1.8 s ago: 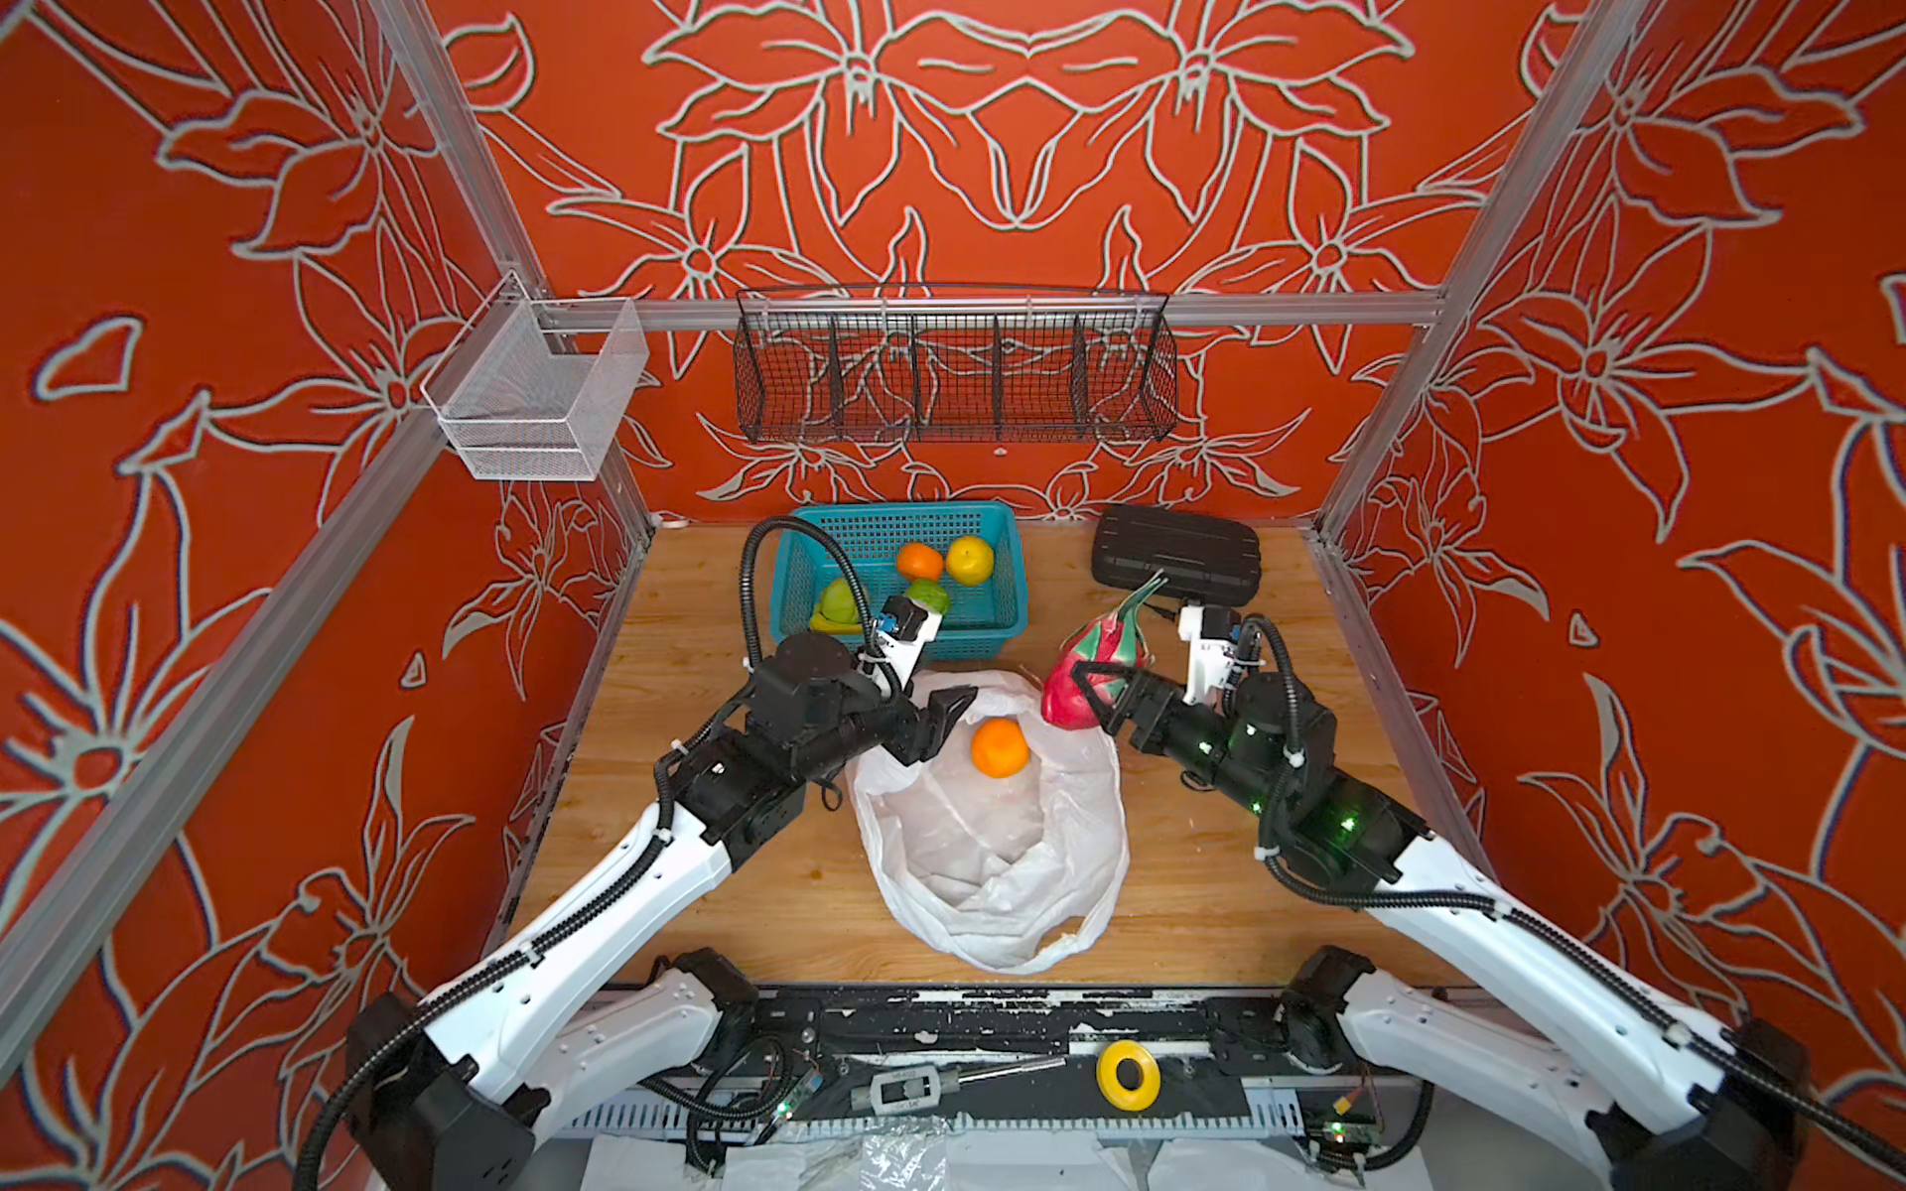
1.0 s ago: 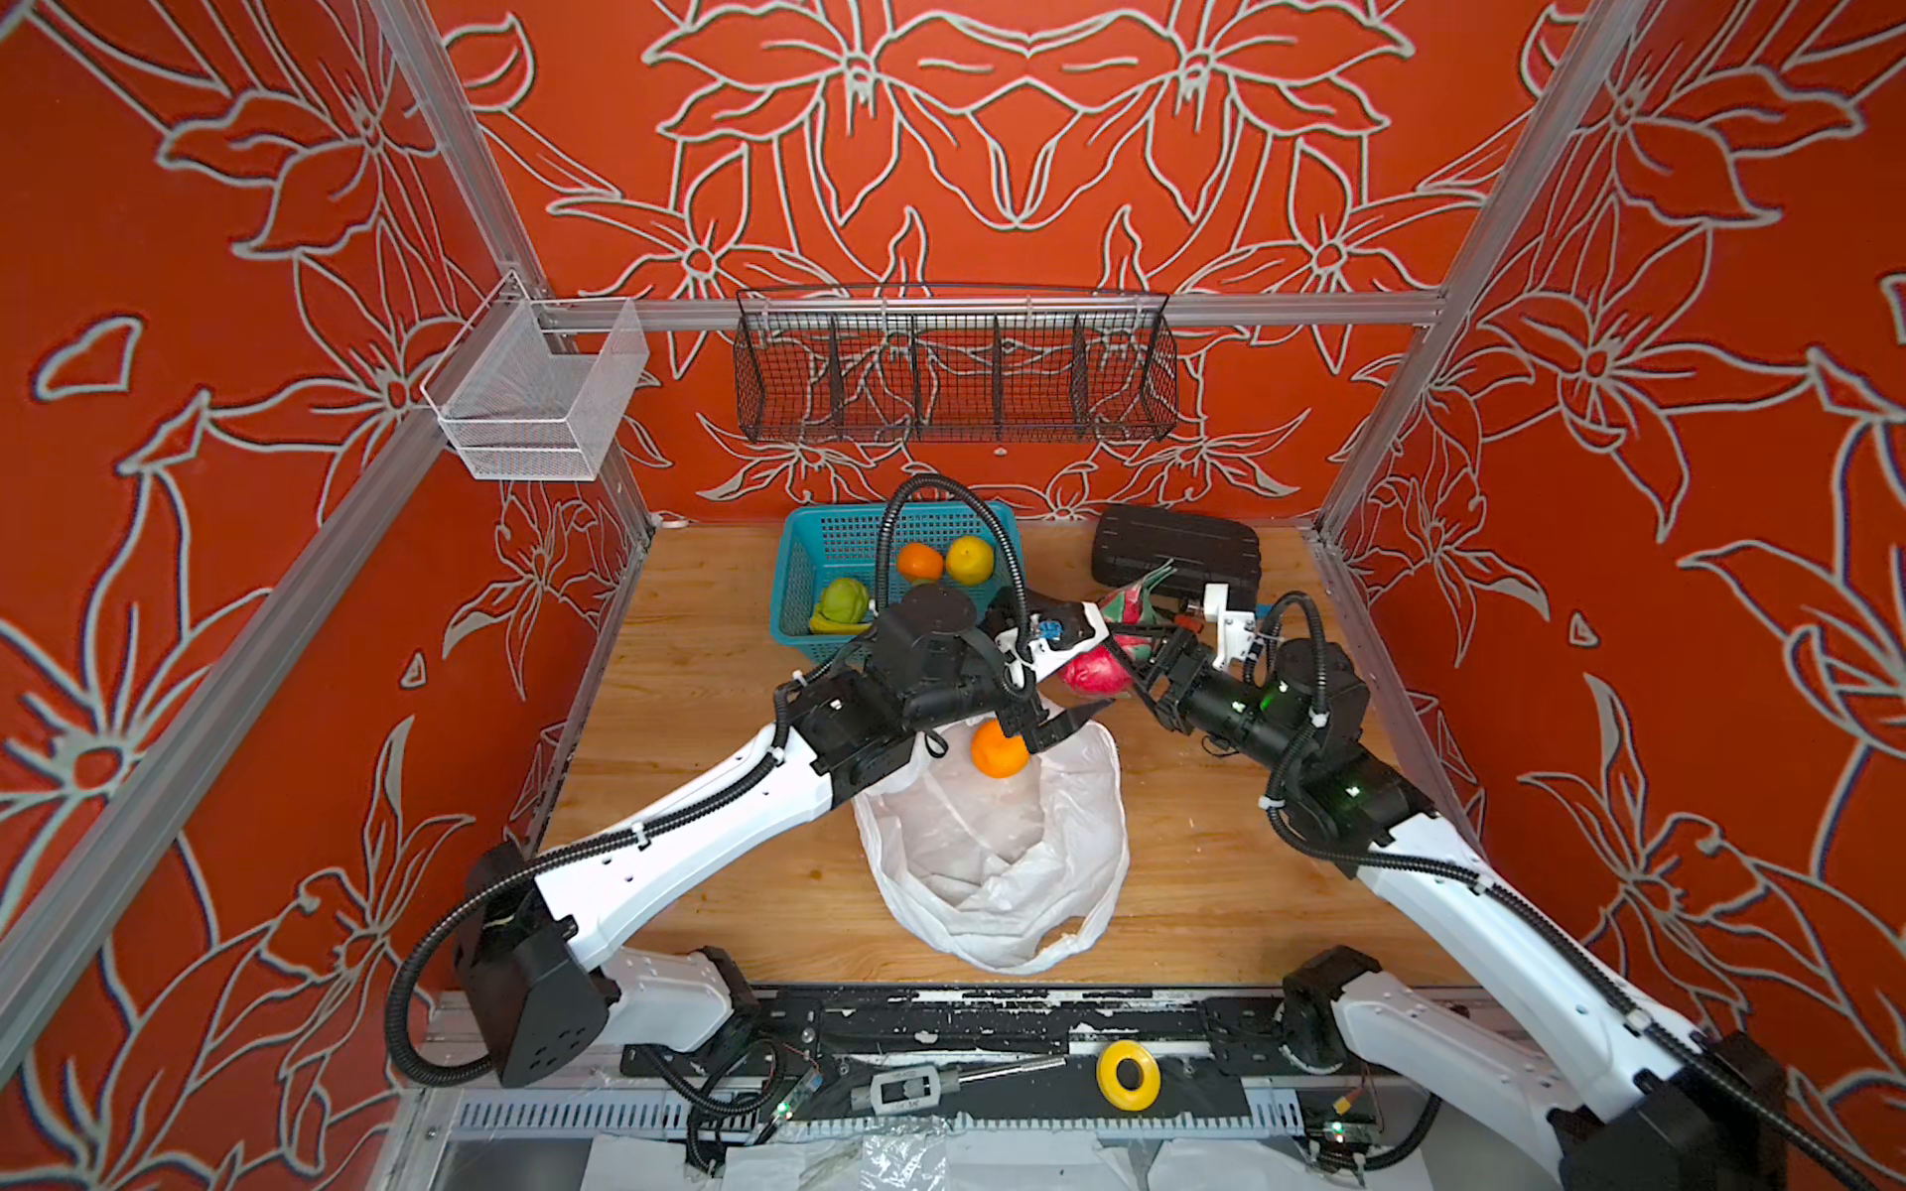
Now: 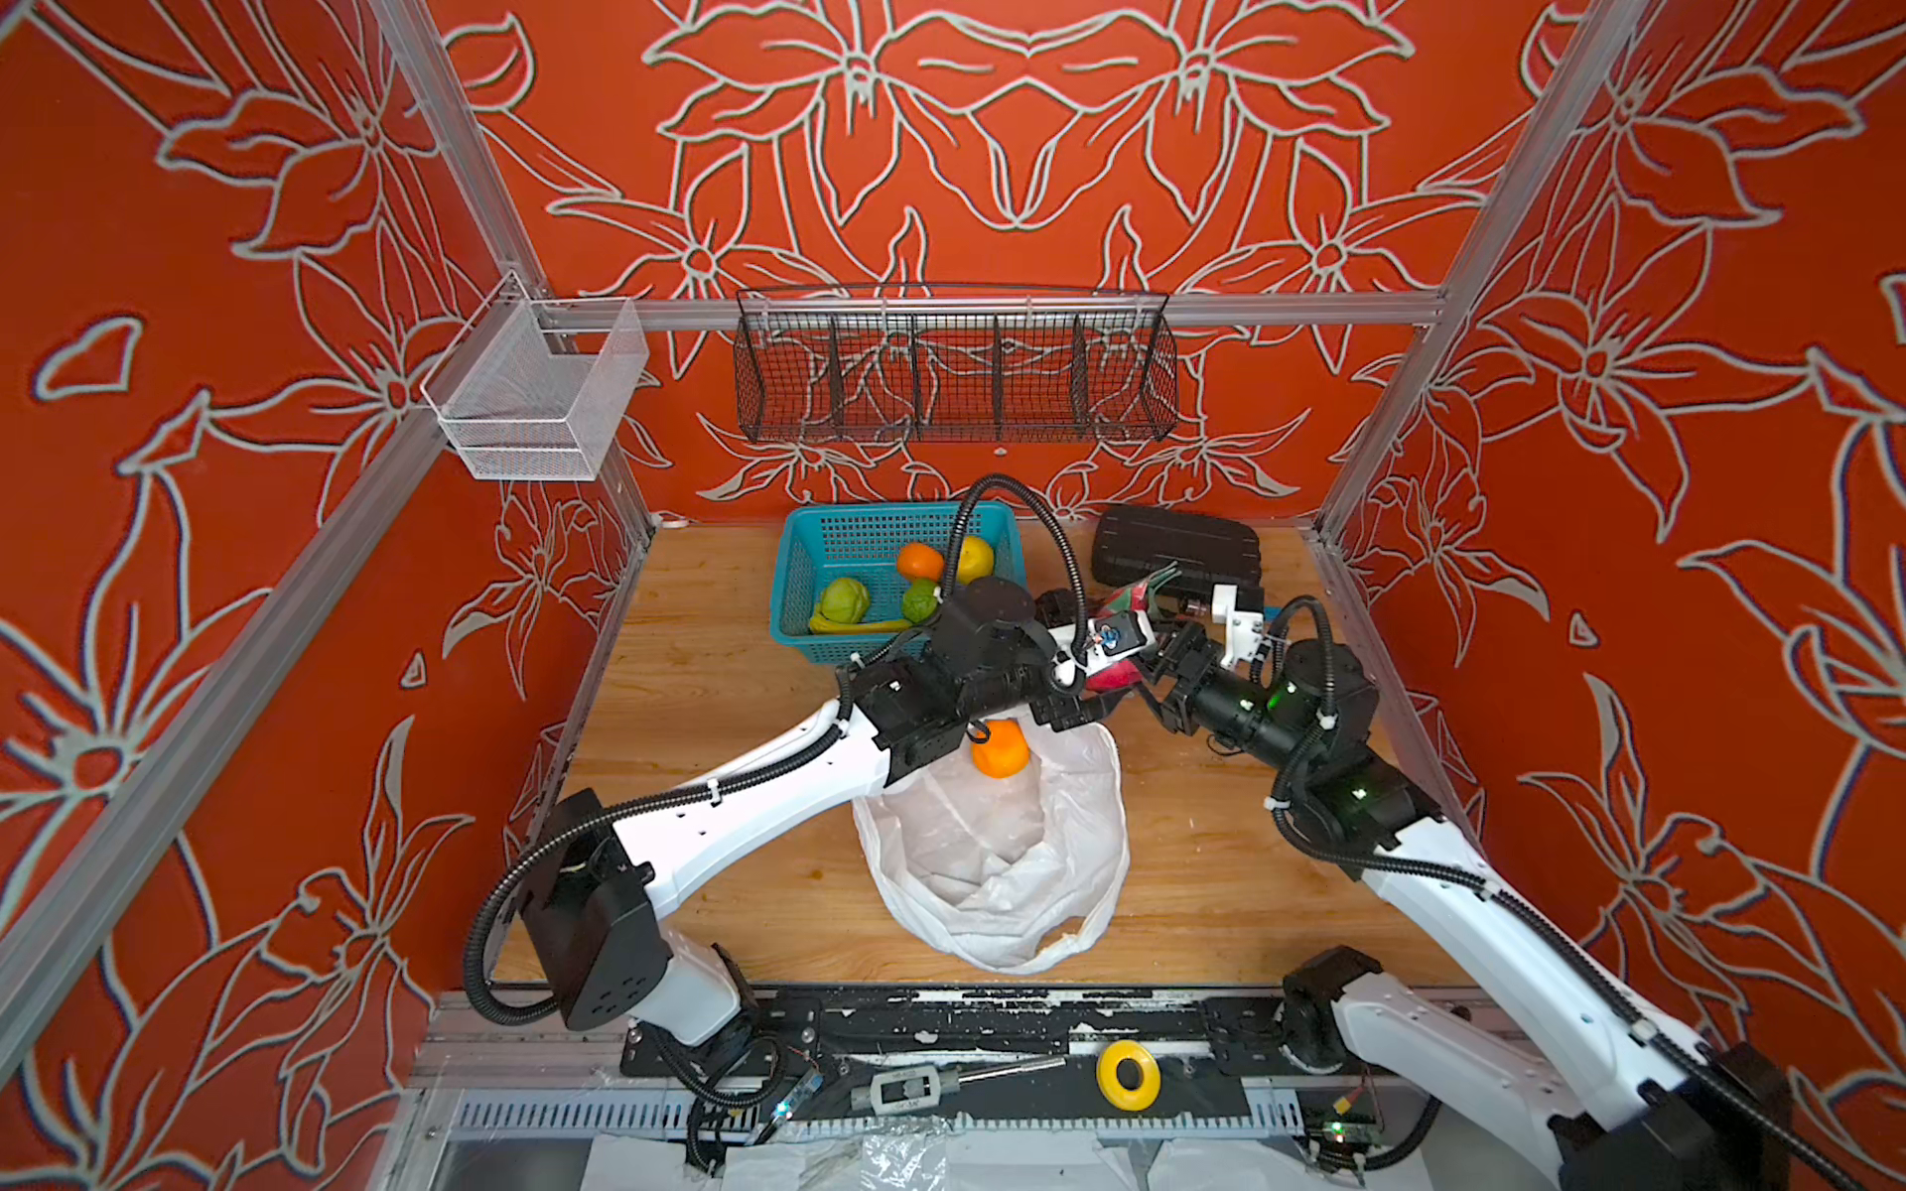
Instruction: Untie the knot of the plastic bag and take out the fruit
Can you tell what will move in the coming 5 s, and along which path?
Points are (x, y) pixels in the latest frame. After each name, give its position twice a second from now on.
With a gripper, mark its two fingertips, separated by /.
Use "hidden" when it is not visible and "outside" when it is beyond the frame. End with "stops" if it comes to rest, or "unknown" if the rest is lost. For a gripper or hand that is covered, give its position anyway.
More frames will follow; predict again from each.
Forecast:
pink dragon fruit: (1114, 649) (1016, 594) (894, 563) hidden hidden hidden hidden (887, 607) hidden (890, 607) (890, 607)
left gripper: (1132, 691)/(1108, 640) (1042, 623)/(1014, 578) (928, 584)/(896, 556) (879, 588)/(843, 573) (901, 580)/(863, 587) (912, 582)/(869, 596) (917, 587)/(867, 605) (926, 591)/(884, 599) (939, 595)/(927, 570) (964, 712)/(948, 695) (934, 742)/(924, 733)
right gripper: (1132, 673)/(1150, 616) (1151, 630)/(1162, 606) (1145, 611)/(1163, 604) (1141, 610)/(1162, 604) (1141, 613)/(1162, 607) (1146, 616)/(1165, 609) (1152, 620)/(1170, 612) (1146, 623)/(1166, 615) (1123, 625)/(1146, 619) (1094, 651)/(1115, 643) (1036, 712)/(1057, 700)

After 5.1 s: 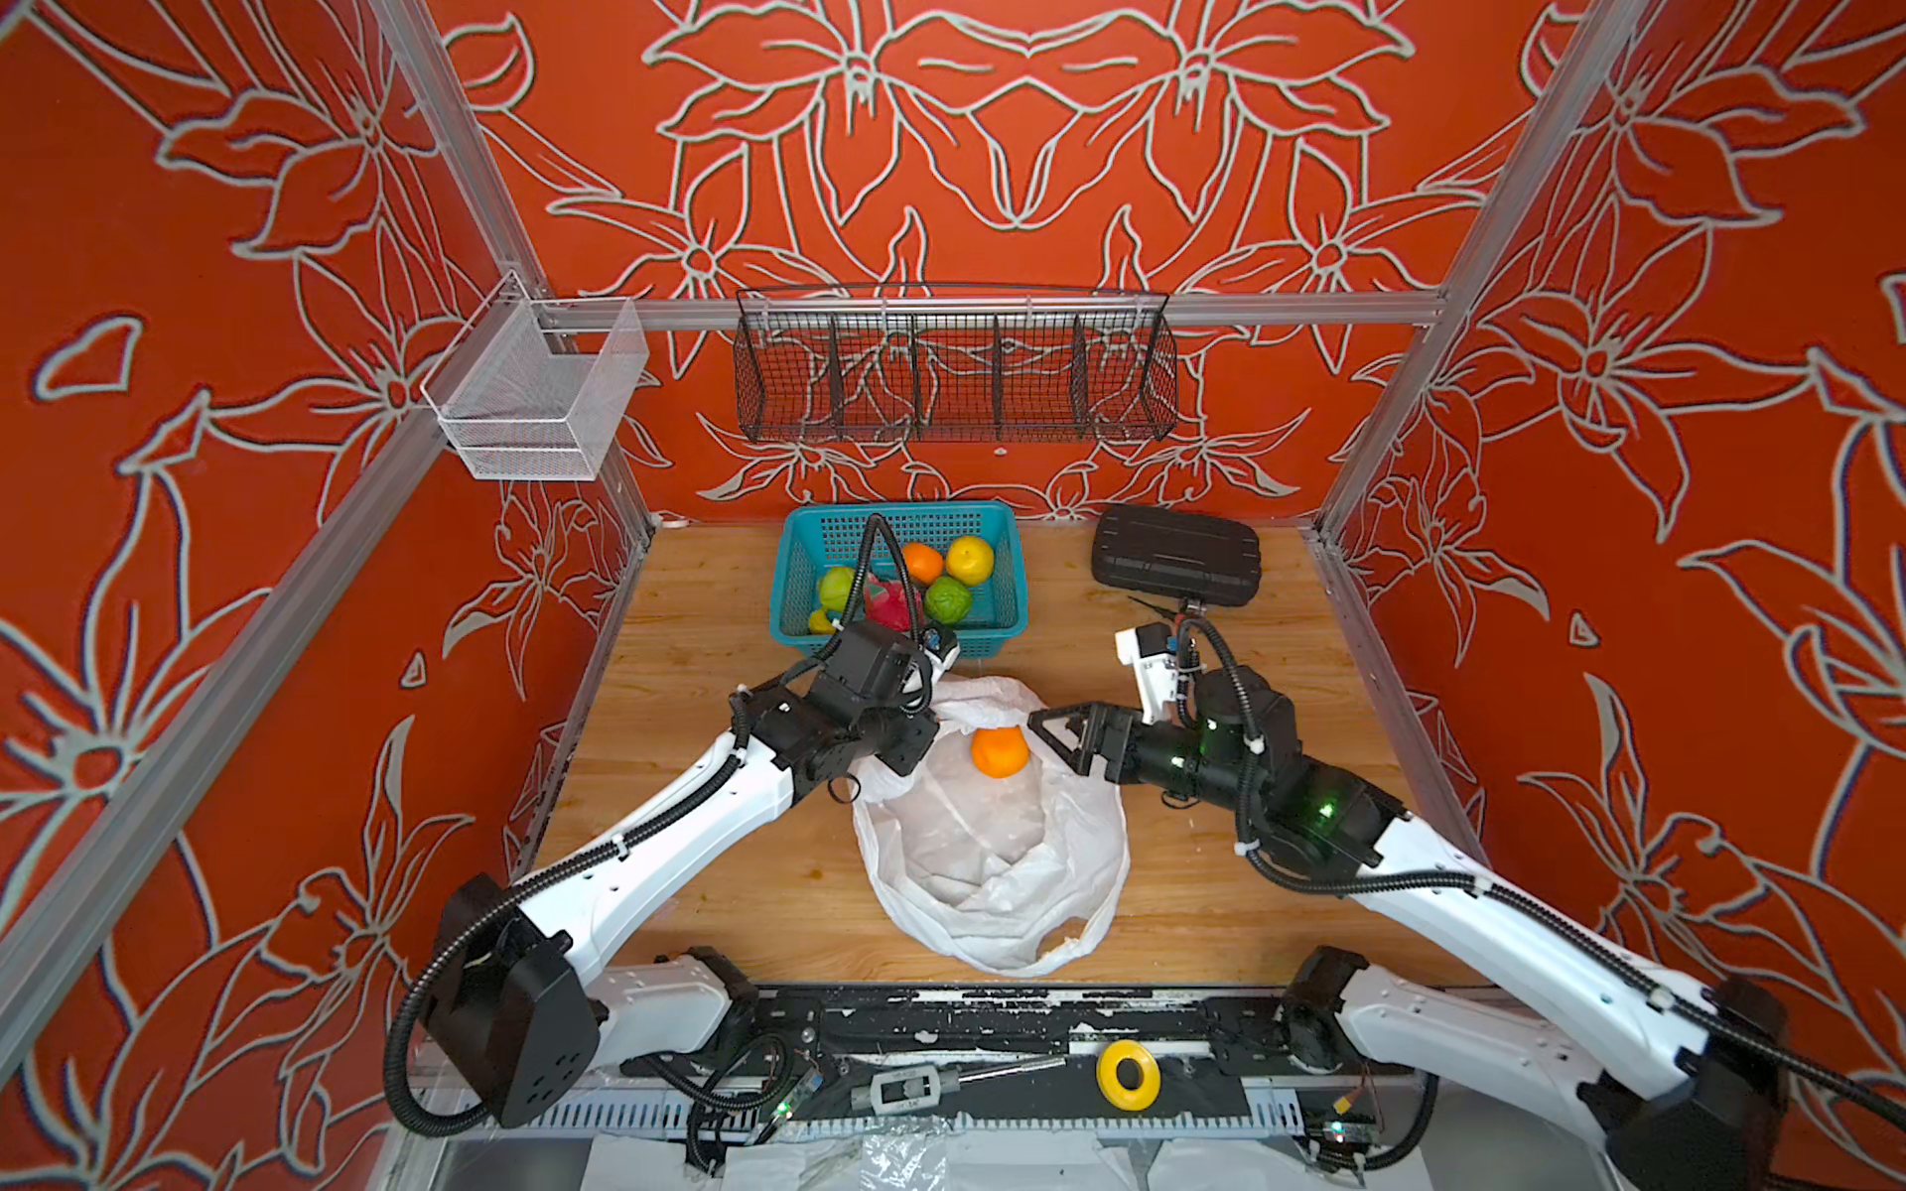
white plastic bag: (992, 822) (995, 824) (998, 817) (1006, 802) (1009, 779) stops
right gripper: (1028, 721)/(1048, 709) (978, 798)/(1000, 781) (961, 810)/(982, 787) (956, 776)/(972, 744) (961, 757)/(973, 727) (970, 759)/(979, 726) (979, 770)/(982, 729) (963, 763)/(966, 724) (960, 774)/(965, 733) (974, 773)/(978, 736) (998, 750)/(1018, 724)

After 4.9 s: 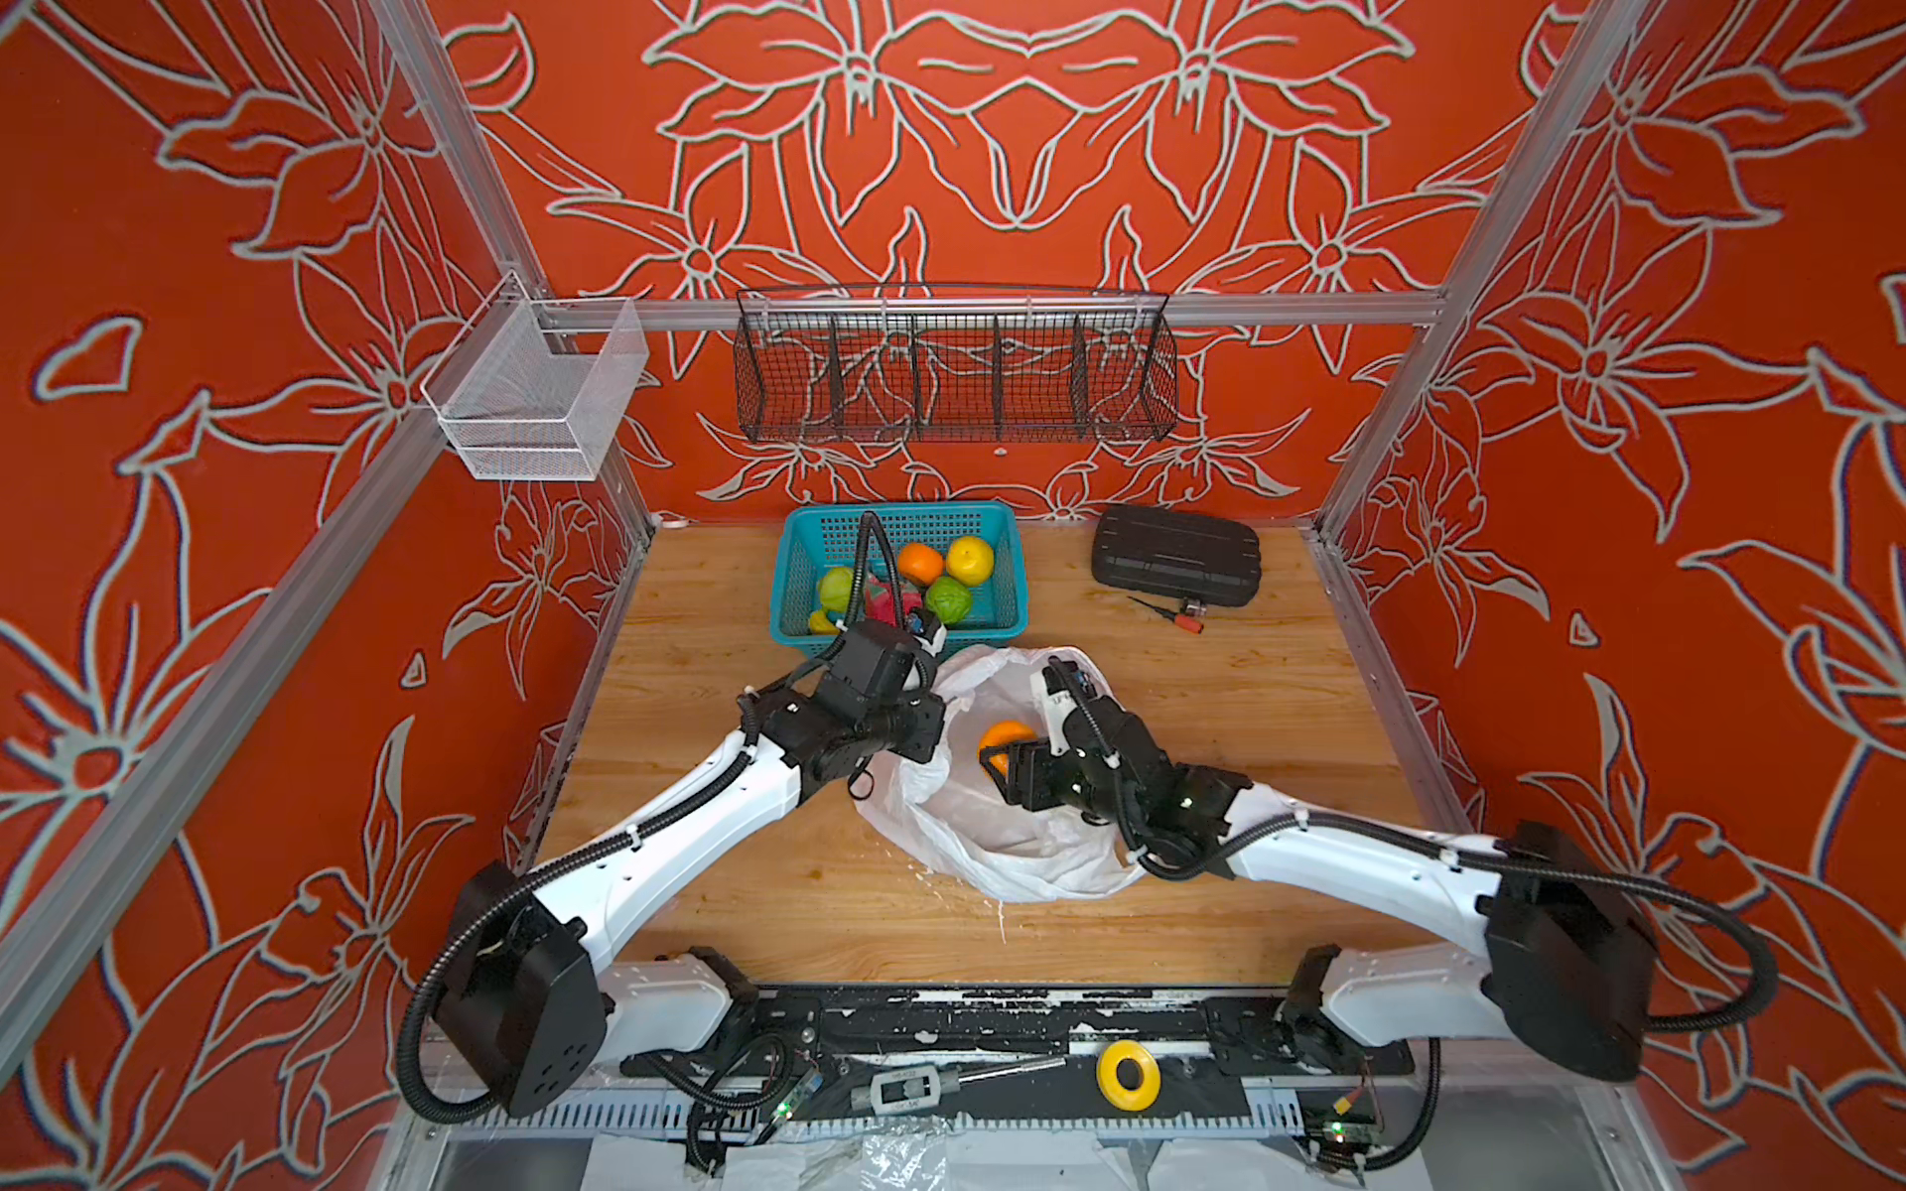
orange: (1007, 747) (1060, 670) (1060, 634) (1058, 608) (1046, 632) (1040, 645) (1032, 635) (954, 564) (882, 554) hidden (840, 610)
left gripper: (935, 738)/(929, 732) (968, 700)/(950, 688) (1034, 678)/(1002, 666) (1083, 657)/(1041, 637) (1078, 669)/(1048, 626) (1070, 675)/(1045, 628) (1059, 664)/(1034, 618) (984, 581)/(951, 551) (904, 571)/(870, 557) (867, 600)/(827, 597) (867, 610)/(816, 616)
right gripper: (989, 768)/(1007, 738) (1033, 676)/(1063, 664) (1044, 631)/(1072, 619) (1049, 599)/(1076, 587) (1057, 637)/(1078, 609) (1060, 657)/(1078, 619) (1063, 666)/(1087, 611) (1079, 624)/(1103, 615) (1064, 633)/(1085, 624) stops

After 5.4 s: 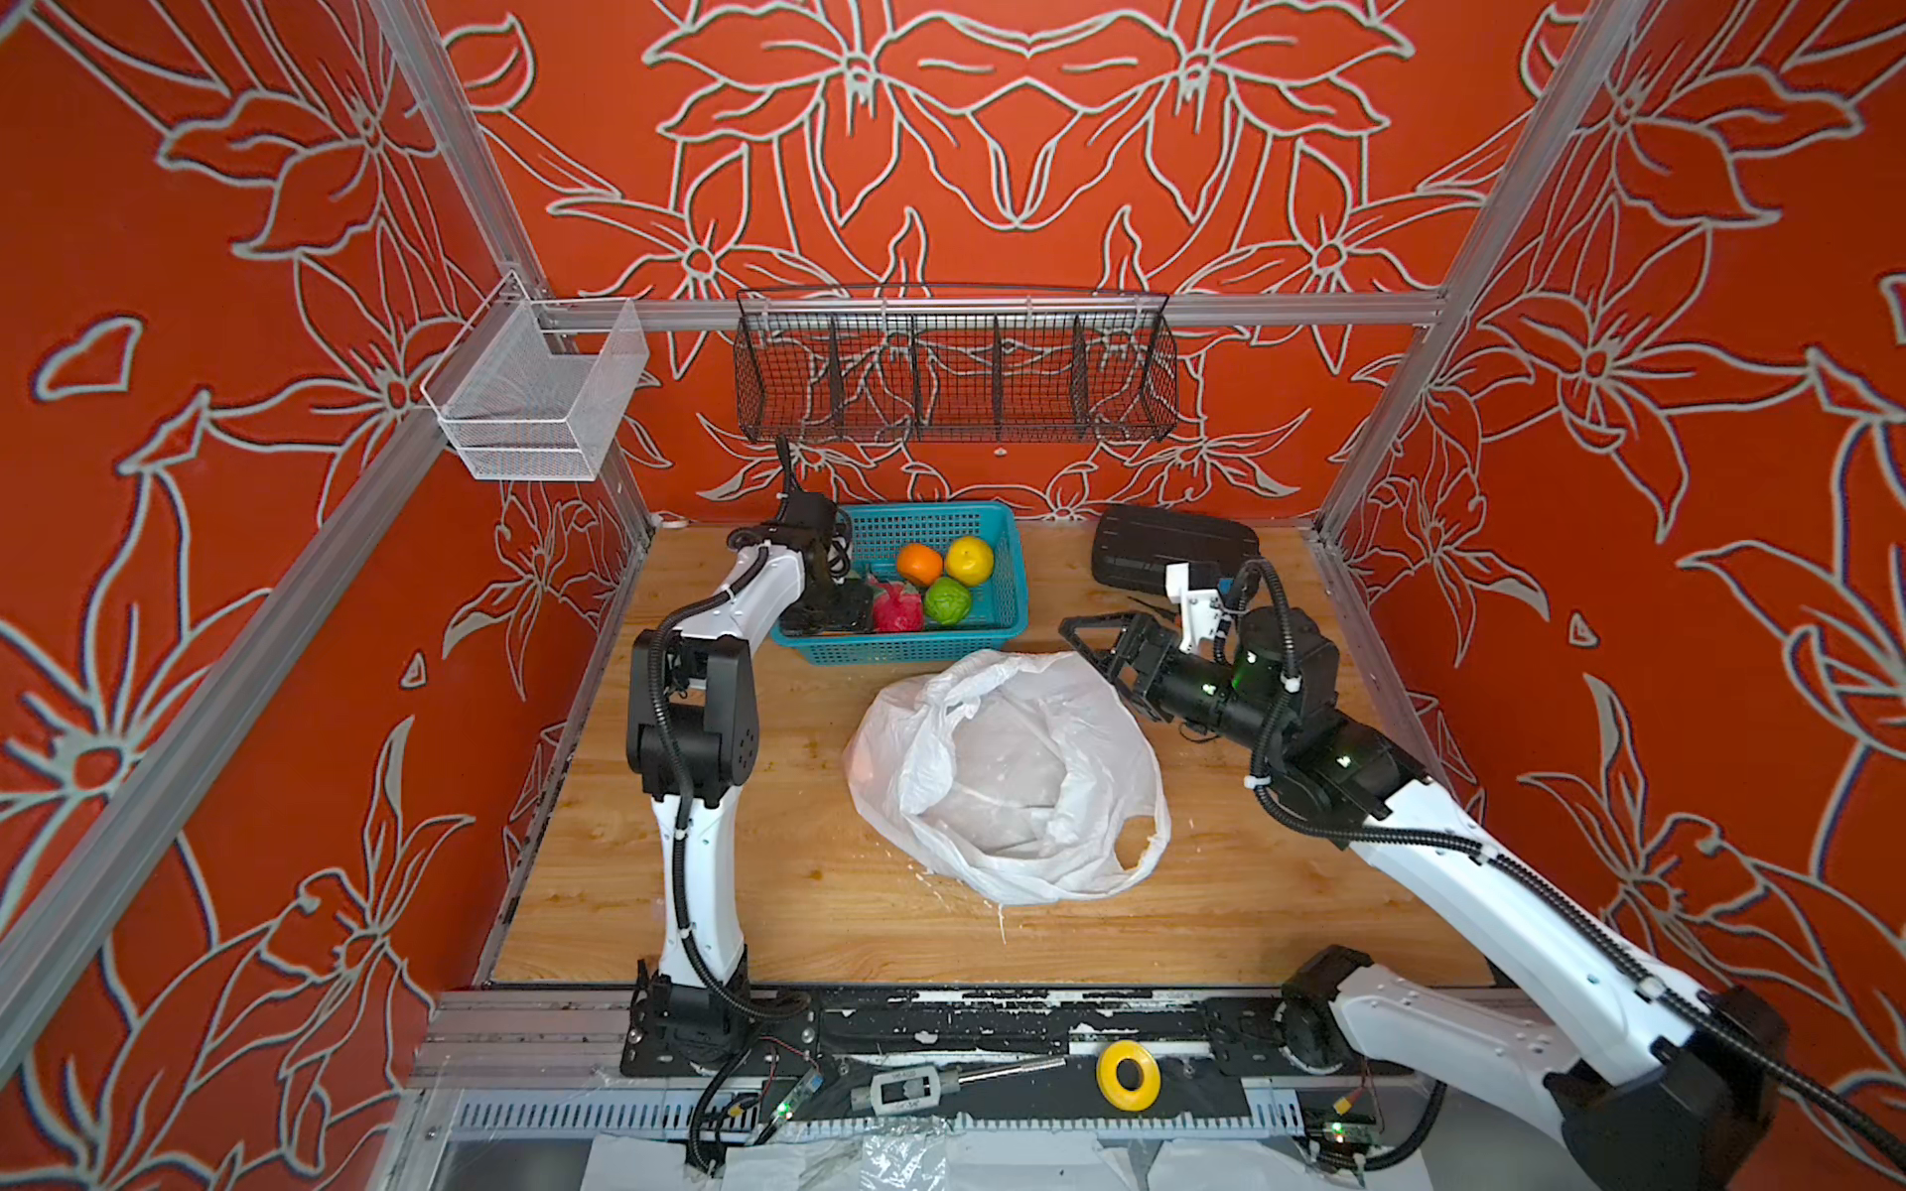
white plastic bag: (1010, 777) (1010, 777) (1010, 778) (1009, 782) (1006, 792) (1001, 792) (980, 798) (977, 798) (974, 786) (983, 771) (989, 762)
left gripper: (873, 610)/(819, 616) (876, 584)/(852, 566) (947, 642)/(930, 621) (953, 791)/(921, 783) (925, 788)/(907, 781) (914, 777)/(905, 771) (858, 721)/(852, 700) (834, 718)/(828, 706) (849, 703)/(843, 697) stops
right gripper: (1060, 628)/(1081, 619) (1057, 634)/(1078, 622) (1043, 674)/(1066, 660) (1010, 747)/(1038, 729) (1010, 803)/(1033, 789) (962, 837)/(986, 822) (929, 798)/(956, 786) (908, 795)/(935, 783) (882, 786)/(908, 771) (887, 747)/(911, 715) (899, 741)/(923, 715)

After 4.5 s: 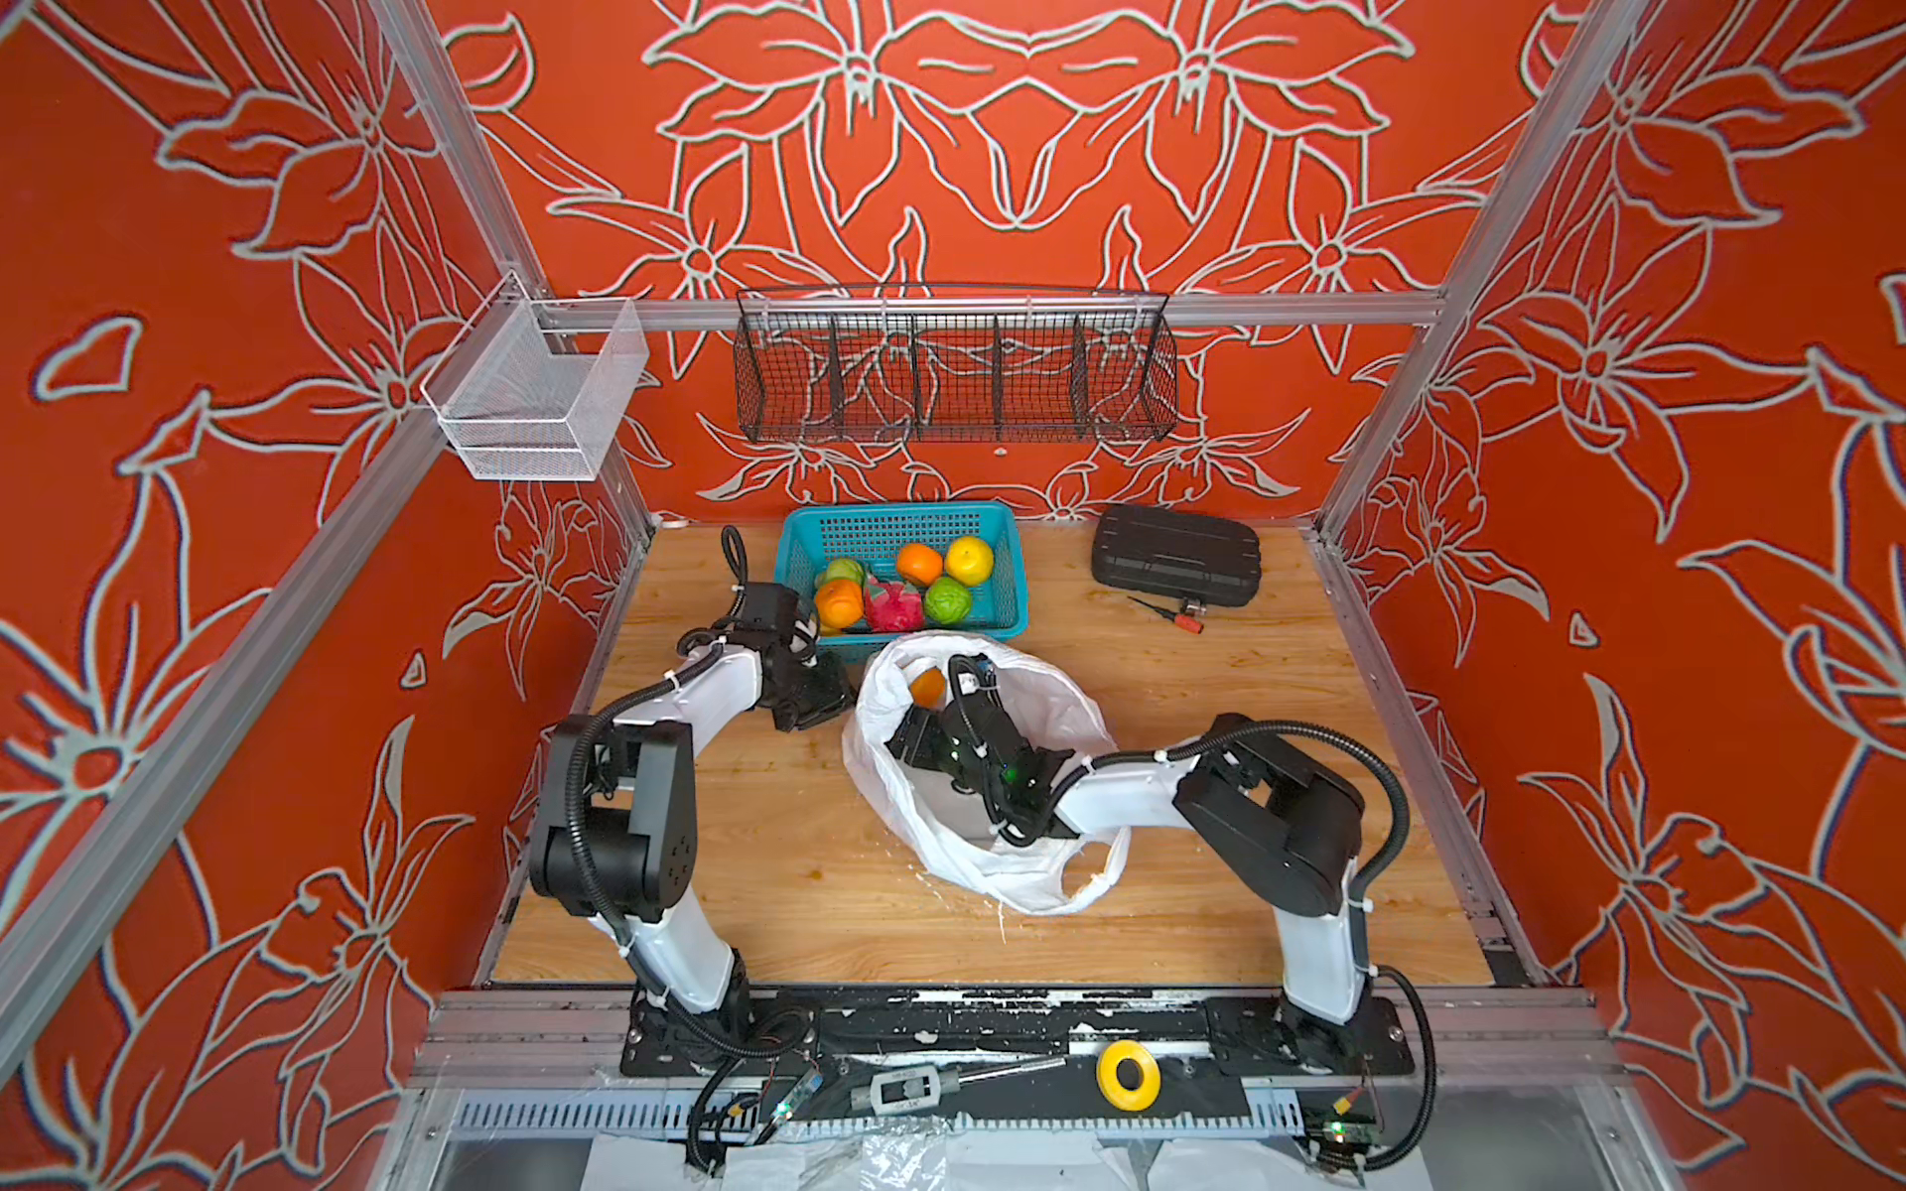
orange: (923, 688) hidden hidden hidden hidden hidden (901, 729) (904, 727) (908, 724) (938, 740) (973, 744)
right gripper: (887, 747)/(911, 715) (899, 741)/(923, 715) (911, 735)/(935, 715) (921, 732)/(945, 717) (925, 747)/(950, 731) (930, 762)/(956, 745) (924, 769)/(950, 747) (905, 765)/(928, 730) (896, 762)/(917, 721) (926, 766)/(953, 735) (961, 765)/(990, 742)

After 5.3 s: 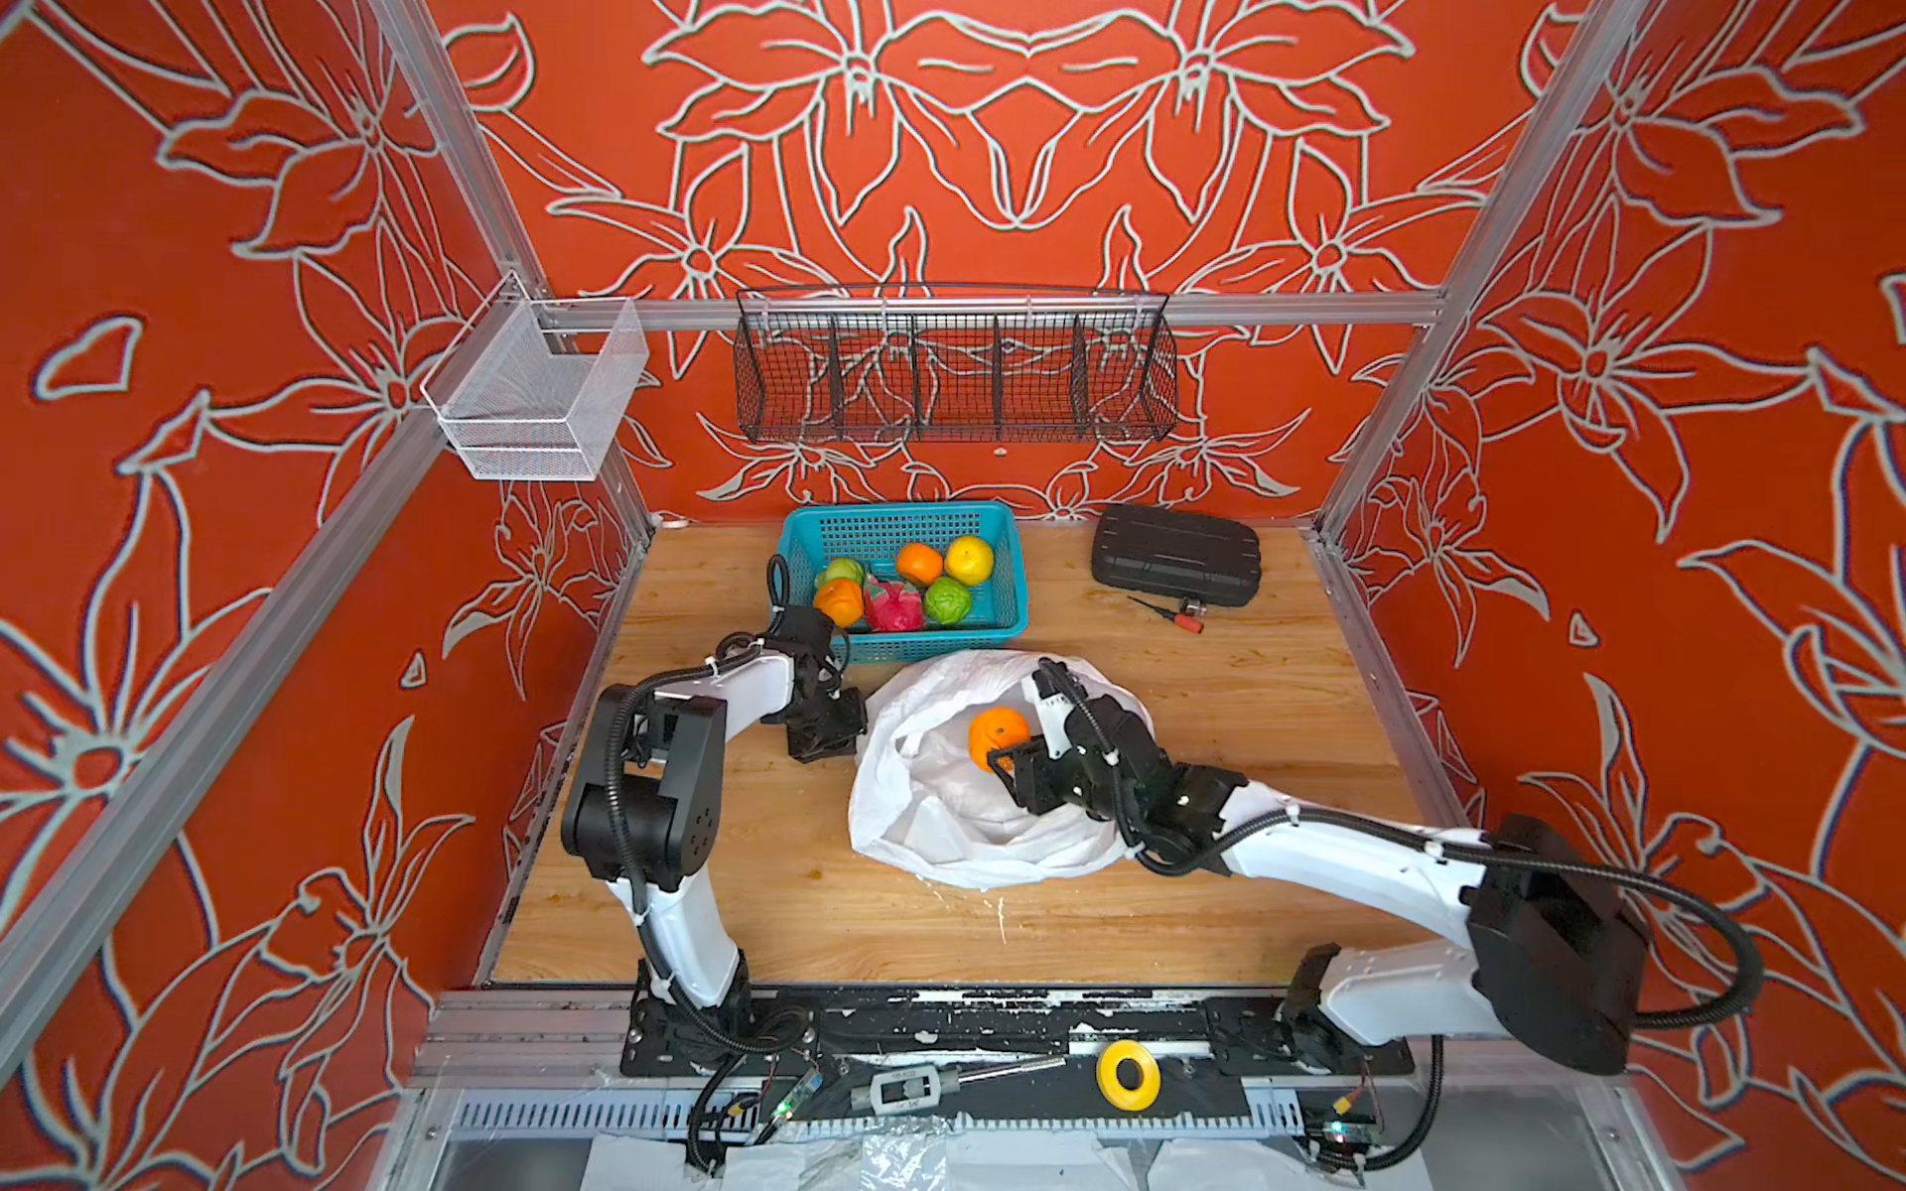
orange: (998, 735) (1029, 682) (1039, 615) (1038, 587) (1034, 588) (1030, 590) (966, 556) (915, 536) (932, 583) (943, 610) (962, 622)
left gripper: (867, 729)/(861, 721) (879, 691)/(870, 671) (943, 664)/(917, 652) (1010, 680)/(970, 669) (1024, 654)/(991, 624) (1039, 628)/(1012, 578) (985, 583)/(955, 544) (941, 551)/(907, 528) (953, 583)/(913, 594) (964, 599)/(919, 620) (974, 601)/(926, 622)
right gripper: (986, 759)/(1016, 738) (1018, 700)/(1050, 687) (1035, 631)/(1063, 618) (1042, 599)/(1066, 584) (1041, 600)/(1064, 585) (1039, 601)/(1063, 587) (1063, 603)/(1086, 590) (1082, 606)/(1103, 594) stops

